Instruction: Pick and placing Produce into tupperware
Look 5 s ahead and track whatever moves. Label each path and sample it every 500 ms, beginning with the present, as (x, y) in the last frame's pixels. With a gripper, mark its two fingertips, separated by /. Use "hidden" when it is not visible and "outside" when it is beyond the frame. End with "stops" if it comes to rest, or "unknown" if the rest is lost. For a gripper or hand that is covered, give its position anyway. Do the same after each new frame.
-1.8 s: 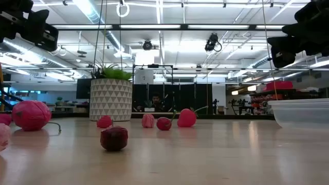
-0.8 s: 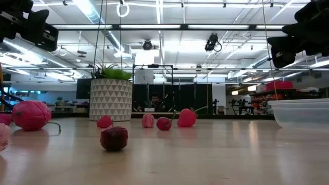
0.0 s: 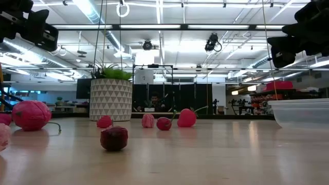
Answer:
robot's left gripper: (47, 15)/outside (47, 15)/outside (48, 14)/outside (47, 16)/outside (70, 1)/outside (101, 14)/(99, 5) (107, 39)/(109, 35) (108, 43)/(111, 39) (106, 47)/(109, 43) stops
robot's right gripper: (283, 29)/(268, 40) (283, 29)/(268, 40) (282, 29)/(267, 40) (280, 33)/(266, 43) (281, 33)/(266, 43) (279, 11)/(265, 23) outside outside (185, 3)/(187, 13) (188, 53)/(192, 59) (195, 99)/(200, 100)

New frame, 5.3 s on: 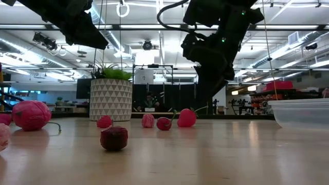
red toy tomato with green stem: (187, 118) (187, 118) (187, 118) (187, 118) (188, 117) (204, 107) (254, 82) (298, 92) (303, 108) (293, 110) (286, 114)
robot's right gripper: (196, 104)/(201, 104) (199, 107)/(204, 107) (199, 114)/(204, 113) (199, 114)/(202, 114) (201, 115)/(201, 115) (207, 98)/(207, 98) (277, 63)/(277, 63) (315, 83)/(315, 83) (321, 96)/(321, 96) (302, 100)/(302, 100) (294, 102)/(295, 102)

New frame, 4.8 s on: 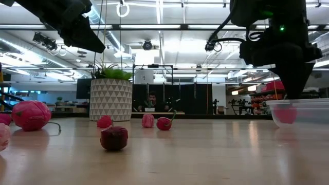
red toy tomato with green stem: (285, 113) (288, 116) (290, 118) (290, 118) (290, 118) (290, 118) (291, 118) stops
robot's right gripper: (294, 102)/(295, 102) (296, 98)/(299, 96) (316, 61)/(320, 66) outside/(323, 68) outside/(318, 69) outside outside outside outside outside outside/(321, 94)

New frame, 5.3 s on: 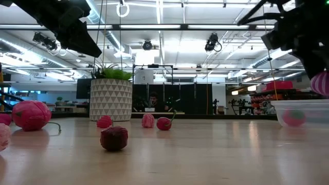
red toy tomato with green stem: (294, 117) (291, 117) (288, 117) stops
purple striped toy onion: (324, 84) (321, 96) (317, 109) (313, 114) stops
robot's right gripper: outside/(317, 84) (323, 108)/(310, 100) (314, 114)/(301, 107) outside/(321, 77) (322, 19)/(327, 48) outside outside outside outside outside outside

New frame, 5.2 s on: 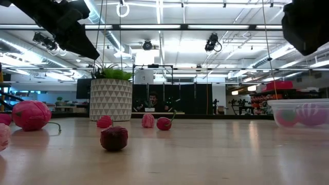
red chili pepper: hidden hidden hidden hidden hidden (321, 76) (316, 105) (312, 120) (312, 123) stops
robot's left gripper: (96, 59)/(99, 56) (96, 59)/(99, 56) (96, 59)/(99, 56) (96, 59)/(99, 56) (96, 59)/(99, 56) (96, 59)/(99, 56) (96, 59)/(99, 56) (96, 59)/(99, 56) (99, 55)/(100, 49) (78, 92)/(75, 88) (71, 117)/(60, 117)
robot's right gripper: outside outside outside outside (297, 108)/(297, 108) (281, 63)/(281, 63) (290, 93)/(290, 93) (287, 105)/(290, 104) (253, 62)/(259, 60) (211, 11)/(217, 13) (213, 15)/(218, 16)

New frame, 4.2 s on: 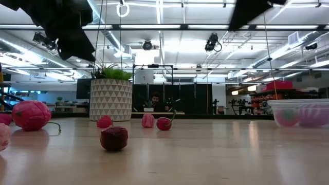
small red fruit with long stem: (40, 122) (40, 122) (41, 122) (45, 120) (93, 81) (178, 24) (223, 36) (277, 71) (285, 91) (289, 110) (293, 122)
robot's left gripper: (94, 61)/(94, 52) (67, 109)/(58, 109) (65, 124)/(53, 125) (64, 128)/(56, 129) (110, 81)/(109, 81) (186, 2)/(186, 2) (238, 26)/(238, 26) (286, 61)/(286, 61) (289, 84)/(289, 84) (283, 91)/(288, 88) (231, 45)/(232, 41)
robot's right gripper: (228, 31)/(233, 31) (212, 14)/(218, 15) (213, 15)/(218, 16) (213, 15)/(218, 16) (212, 14)/(218, 15) (251, 29)/(256, 31) (302, 25)/(308, 29) (326, 16)/(328, 20) outside outside outside

